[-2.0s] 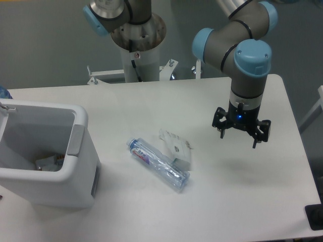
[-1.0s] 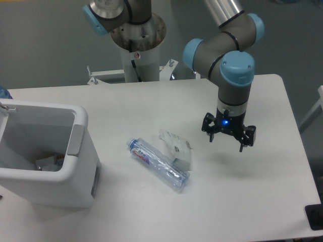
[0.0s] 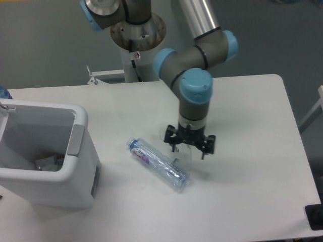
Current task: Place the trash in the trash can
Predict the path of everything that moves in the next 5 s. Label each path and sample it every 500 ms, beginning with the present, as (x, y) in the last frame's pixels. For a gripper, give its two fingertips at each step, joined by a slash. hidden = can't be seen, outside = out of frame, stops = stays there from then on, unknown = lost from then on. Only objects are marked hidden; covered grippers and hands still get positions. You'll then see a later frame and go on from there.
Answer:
white plastic wrapper: (177, 148) (179, 151) (180, 153) (184, 156) (189, 163) (174, 164) (139, 160) (103, 156) (46, 140) (57, 159) (57, 159)
gripper: (204, 158)/(177, 152) (185, 150)/(160, 142) (178, 149)/(175, 148) (184, 151)/(184, 151) (196, 150)/(196, 150) (198, 157)/(198, 157) (166, 163)/(166, 163) (121, 145)/(121, 145) (57, 121)/(51, 119) (57, 126)/(15, 107) (137, 149)/(96, 139)

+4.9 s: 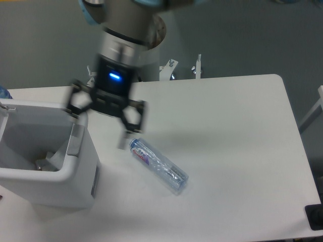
clear plastic water bottle: (159, 165) (159, 165) (159, 165) (159, 165) (159, 165) (160, 162) (165, 160) (170, 163) (176, 173) (152, 167) (95, 164)
gripper: (122, 145)/(81, 134) (201, 164)/(167, 167) (198, 169)/(169, 174) (198, 171)/(172, 181) (192, 173)/(167, 184) (187, 175)/(168, 183) (181, 180)/(176, 182) (186, 188)/(183, 190) (196, 197)/(191, 199) (169, 191)/(163, 191) (103, 183)/(95, 182)

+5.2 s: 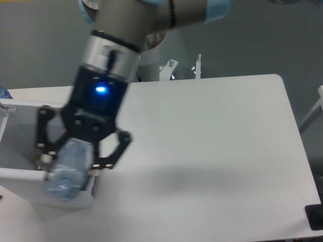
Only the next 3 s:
clear plastic water bottle: (70, 162) (23, 162) (21, 162) (52, 160) (58, 164) stops
gripper: (71, 184)/(64, 182) (4, 183)/outside (23, 186)/outside (30, 177)/outside (145, 175)/(99, 164) (223, 166)/(185, 163) (243, 155)/(208, 154)

